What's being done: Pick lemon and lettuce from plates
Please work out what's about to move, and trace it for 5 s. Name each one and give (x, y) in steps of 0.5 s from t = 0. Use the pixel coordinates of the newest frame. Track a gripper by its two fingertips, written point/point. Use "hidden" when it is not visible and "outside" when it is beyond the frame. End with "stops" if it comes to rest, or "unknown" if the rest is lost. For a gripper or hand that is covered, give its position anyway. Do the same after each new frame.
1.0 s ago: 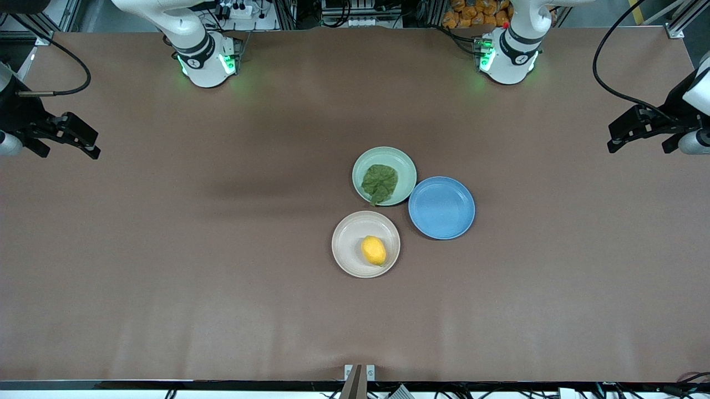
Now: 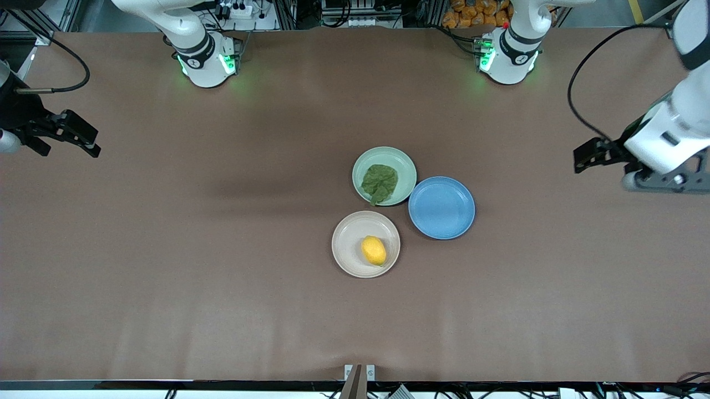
robot's left gripper: (578, 170)/(624, 172) (522, 206)/(562, 209) (462, 244)/(498, 241) (431, 268)/(463, 261) (415, 278)/(446, 271) (389, 272)/(421, 268) (376, 261)/(406, 259) (360, 249)/(390, 248) (361, 247)/(389, 246) (364, 248)/(384, 247) (366, 248)/(387, 247)
robot's right gripper: (50, 152)/(96, 154) (50, 152)/(96, 153) (96, 147)/(140, 150) (191, 131)/(232, 135) (290, 132)/(327, 137) (357, 141)/(387, 147) (363, 164)/(390, 169) (360, 184)/(382, 188) (366, 187)/(383, 193) (373, 191)/(379, 193) (377, 186)/(378, 187)

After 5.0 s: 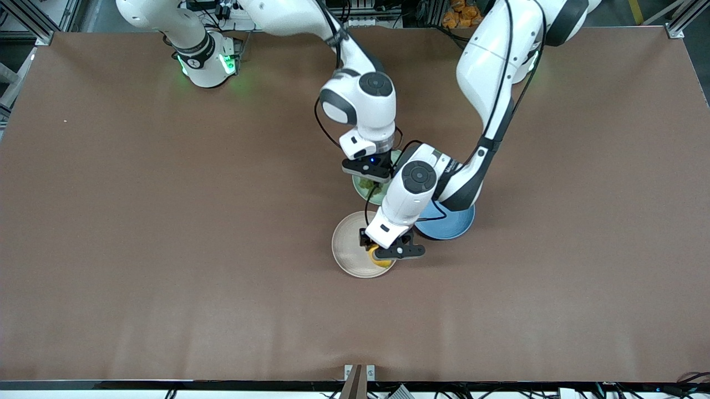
yellow lemon: (379, 253) (409, 255) (460, 246) (500, 232) (519, 226) (536, 223) (540, 229) stops
green lettuce leaf: (374, 178) (340, 167) (248, 194) (145, 227) (163, 234) (179, 239) stops
robot's left gripper: (367, 248)/(388, 247) (400, 252)/(422, 248) (448, 242)/(469, 238) (493, 228)/(515, 227) (533, 217)/(555, 218) (531, 215)/(562, 217) (538, 217)/(571, 217) (538, 191)/(572, 189) (566, 188)/(604, 185) (607, 176)/(653, 174) (607, 152)/(655, 151)
robot's right gripper: (377, 186)/(377, 186) (340, 170)/(341, 170) (252, 196)/(253, 196) (144, 231)/(145, 231) (165, 238)/(165, 238) (156, 241)/(172, 242) (97, 208)/(134, 208) (50, 171)/(94, 170) (18, 154)/(67, 153) (2, 140)/(55, 140) (12, 117)/(64, 116)

